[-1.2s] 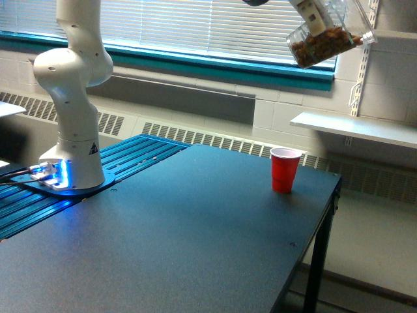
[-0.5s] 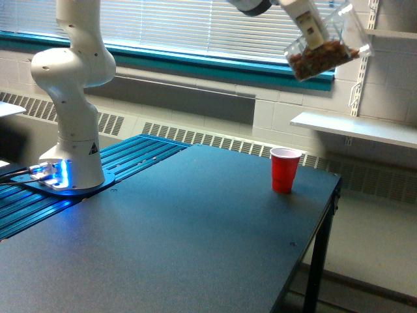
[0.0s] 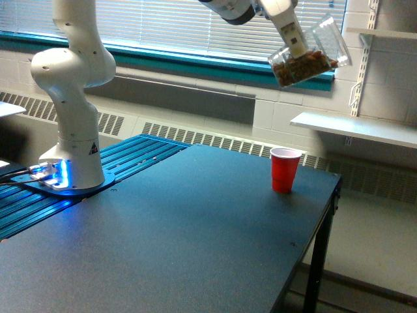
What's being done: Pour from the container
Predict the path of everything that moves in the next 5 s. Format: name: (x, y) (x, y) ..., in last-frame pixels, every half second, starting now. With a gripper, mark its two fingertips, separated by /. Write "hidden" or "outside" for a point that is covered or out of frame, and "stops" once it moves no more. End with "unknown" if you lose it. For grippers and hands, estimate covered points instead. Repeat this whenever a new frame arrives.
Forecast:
clear plastic container: (309, 53) (304, 45) (301, 54) (297, 63) (291, 70) (284, 81) (278, 93) (272, 101) (269, 108) (270, 113) (271, 115)
brown nuts: (302, 68) (297, 59) (296, 68) (293, 76) (287, 83) (279, 93) (271, 104) (266, 111) (262, 117) (263, 121) (265, 124)
gripper: (304, 64)/(305, 66) (299, 56)/(299, 58) (295, 67)/(294, 68) (293, 72)/(292, 73) (287, 79)/(286, 80) (281, 90)/(280, 91) (275, 100)/(273, 100) (269, 107)/(267, 107) (266, 114)/(264, 114) (267, 118)/(265, 118) (269, 121)/(267, 121)

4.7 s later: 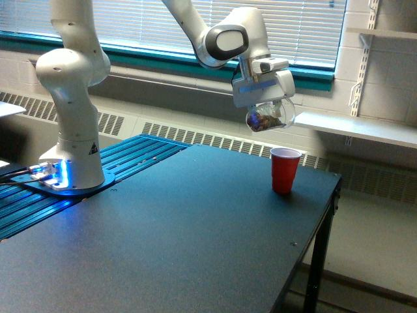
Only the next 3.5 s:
clear plastic container: (270, 114) (272, 116) (273, 117) (276, 117) (278, 115) stops
brown nuts: (265, 123) (266, 125) (268, 127) (271, 129) (276, 135) (283, 147) hidden hidden

